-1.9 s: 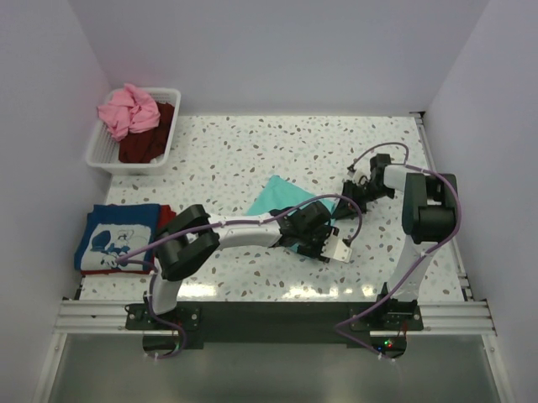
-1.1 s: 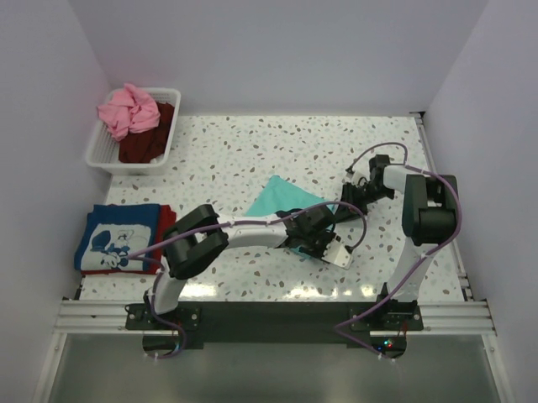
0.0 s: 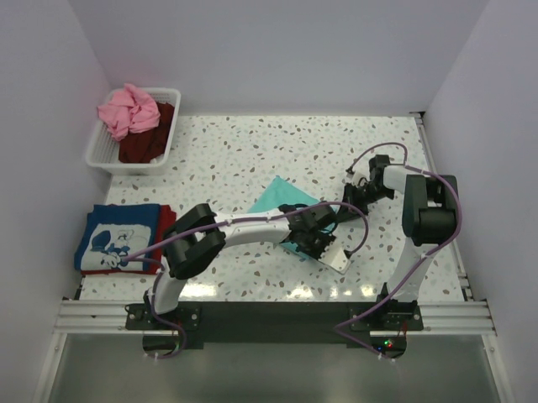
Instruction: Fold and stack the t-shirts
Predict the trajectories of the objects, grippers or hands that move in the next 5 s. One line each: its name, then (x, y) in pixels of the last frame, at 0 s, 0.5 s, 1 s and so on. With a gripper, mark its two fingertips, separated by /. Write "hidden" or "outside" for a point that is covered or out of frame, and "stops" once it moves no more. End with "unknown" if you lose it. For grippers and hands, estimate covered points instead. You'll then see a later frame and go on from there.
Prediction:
robot's left gripper: (318, 252)/(318, 252) (314, 255)/(311, 258) (317, 206)/(316, 219) (268, 191)/(276, 197) (285, 189)/(289, 193) (292, 214)/(295, 217) (273, 225)/(276, 225) (281, 182)/(285, 185) (270, 184)/(275, 185) (279, 215)/(283, 218) (267, 229)/(271, 228)
robot's right gripper: (335, 221)/(335, 221) (335, 221)/(335, 221) (336, 218)/(336, 218) (330, 186)/(336, 186) (337, 173)/(341, 172) (313, 206)/(316, 207) (315, 222)/(318, 223) (311, 183)/(315, 183) (307, 185)/(312, 187) (294, 209)/(299, 210) (313, 225)/(316, 229)

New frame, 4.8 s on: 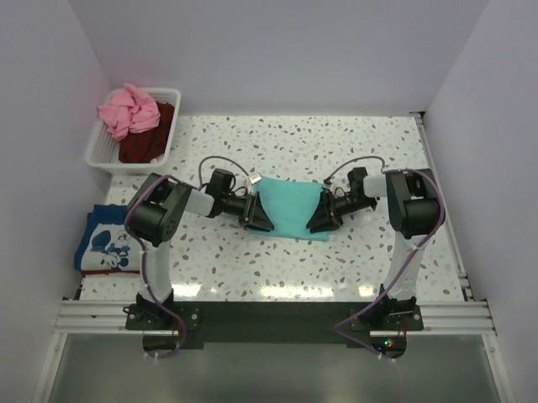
teal t-shirt: (291, 208) (291, 208) (291, 208) (291, 208) (290, 210) (290, 213) (288, 215) (264, 221) (216, 226) (171, 222) (139, 215)
robot's left gripper: (269, 229)/(273, 228) (248, 205)/(254, 206) (213, 202)/(226, 200) (214, 206)/(226, 204) (219, 211)/(230, 207) (230, 207)/(242, 198) (252, 211)/(262, 200) (243, 216)/(243, 216) (195, 211)/(195, 211) (152, 207)/(153, 207) (122, 193)/(122, 193)
robot's right gripper: (307, 226)/(311, 230) (311, 210)/(316, 209) (264, 226)/(269, 218) (247, 233)/(251, 224) (249, 229)/(249, 229) (244, 222)/(244, 222) (244, 224)/(244, 224) (243, 236)/(250, 220) (270, 213)/(285, 193) (277, 222)/(292, 201) (279, 221)/(295, 200)

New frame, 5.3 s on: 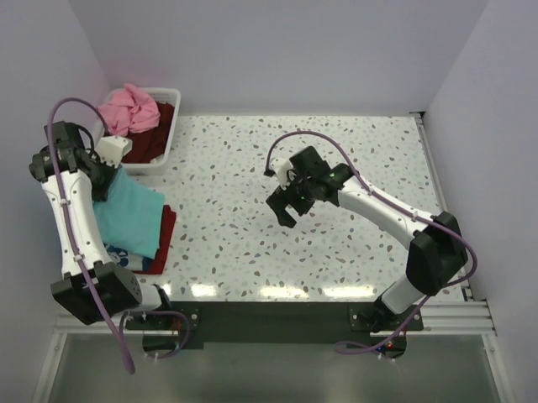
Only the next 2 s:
teal t-shirt: (128, 215) (128, 222) (125, 225) (121, 226) (119, 226)
robot's left gripper: (105, 197)/(106, 197) (102, 206)/(102, 206) (92, 218)/(94, 219) (112, 162)/(137, 180) (209, 127)/(232, 144)
robot's right gripper: (280, 223)/(296, 202) (282, 224)/(298, 202) (283, 226)/(299, 206) (295, 211)/(312, 192) (337, 178)/(362, 169)

